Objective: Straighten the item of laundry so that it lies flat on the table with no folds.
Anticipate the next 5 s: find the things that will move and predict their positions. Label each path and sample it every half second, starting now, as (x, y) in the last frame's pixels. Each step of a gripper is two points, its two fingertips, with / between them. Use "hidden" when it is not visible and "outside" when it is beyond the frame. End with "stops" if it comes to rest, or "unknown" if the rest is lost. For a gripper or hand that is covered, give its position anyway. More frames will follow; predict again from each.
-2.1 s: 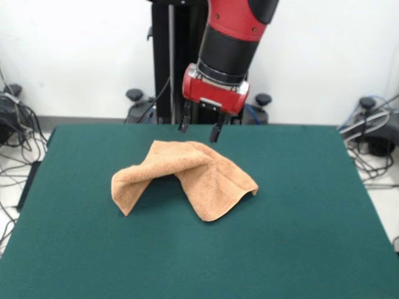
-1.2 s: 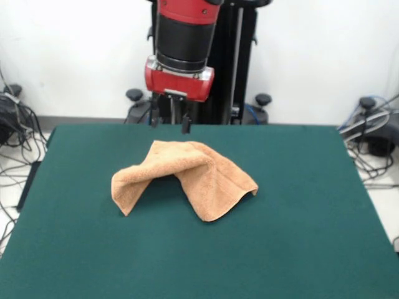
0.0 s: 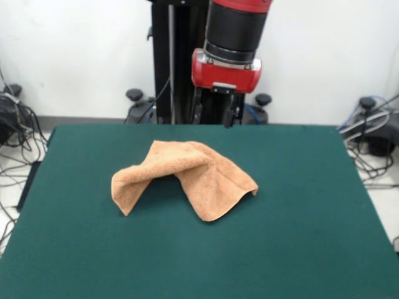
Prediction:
gripper: (224, 126)/(200, 123) (221, 126)/(198, 123) (229, 125)/(206, 123) (234, 115)/(214, 114) (231, 108)/(210, 107) (224, 124)/(202, 122) (221, 144)/(198, 142) (225, 164)/(201, 162) (229, 177)/(206, 175) (229, 183)/(207, 182) (230, 189)/(208, 188)

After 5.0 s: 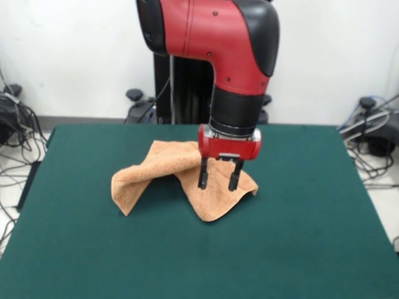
gripper: (228, 190)/(206, 189) (227, 193)/(205, 193) (227, 197)/(206, 196) (223, 203)/(203, 202) (220, 203)/(200, 203) (219, 201)/(200, 200) (215, 198)/(196, 197) (212, 199)/(193, 199) (202, 206)/(183, 205) stops

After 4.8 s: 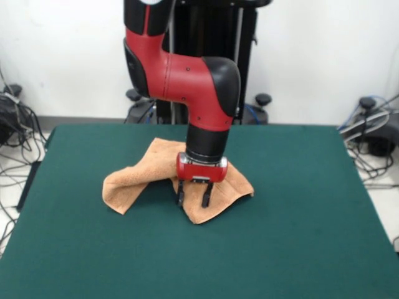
orange towel: (180, 178) (181, 178) (181, 178) (181, 178) (182, 178) (185, 179) (191, 183) (196, 188) (197, 191) (203, 195) (213, 201)
gripper: (202, 206)/(184, 205) (202, 206)/(184, 205) (197, 206)/(197, 206) (197, 206)/(196, 206) (198, 205)/(197, 205) (205, 207)/(205, 207) (215, 213)/(215, 213) (216, 218)/(216, 218) (218, 223)/(217, 223) (227, 227)/(227, 227) (241, 232)/(241, 232)

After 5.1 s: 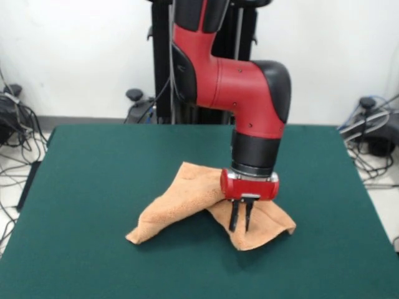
orange towel: (216, 204) (220, 211) (218, 212) (204, 179) (203, 128) (207, 132) (214, 138) (211, 141) (201, 150) (198, 166) (193, 181)
gripper: (240, 231)/(240, 231) (246, 238)/(246, 238) (234, 238)/(233, 238) (219, 173)/(218, 173) (215, 124)/(214, 123) (214, 127)/(213, 127) (229, 128)/(229, 127) (223, 129)/(222, 129) (215, 138)/(214, 137) (213, 156)/(212, 156) (214, 182)/(213, 182)

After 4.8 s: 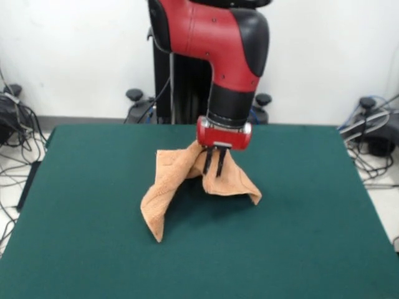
orange towel: (194, 179) (192, 183) (192, 187) (197, 190) (204, 193) (209, 196) (216, 199) (220, 201) (218, 202) (217, 204) (216, 206)
gripper: (213, 176)/(213, 176) (213, 194)/(212, 193) (213, 205)/(213, 205) (224, 217)/(224, 217) (235, 221)/(234, 221) (239, 225)/(239, 225) (249, 229)/(248, 229) (254, 231)/(253, 231) (245, 232)/(244, 232) (238, 234)/(236, 234) (247, 235)/(226, 233)

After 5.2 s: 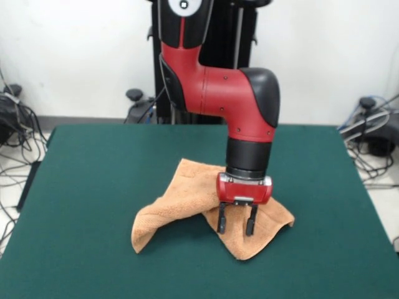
orange towel: (216, 206) (214, 206) (206, 209) (206, 209) (207, 209) (206, 209) (203, 210) stops
gripper: (247, 235)/(226, 233) (239, 234)/(219, 232) (220, 233)/(199, 231) (220, 233)/(199, 231) (231, 223)/(210, 221) (231, 221)/(210, 219) (213, 223)/(193, 221) (212, 226)/(192, 225) (212, 227)/(192, 225) (226, 228)/(205, 227) (233, 230)/(211, 230)

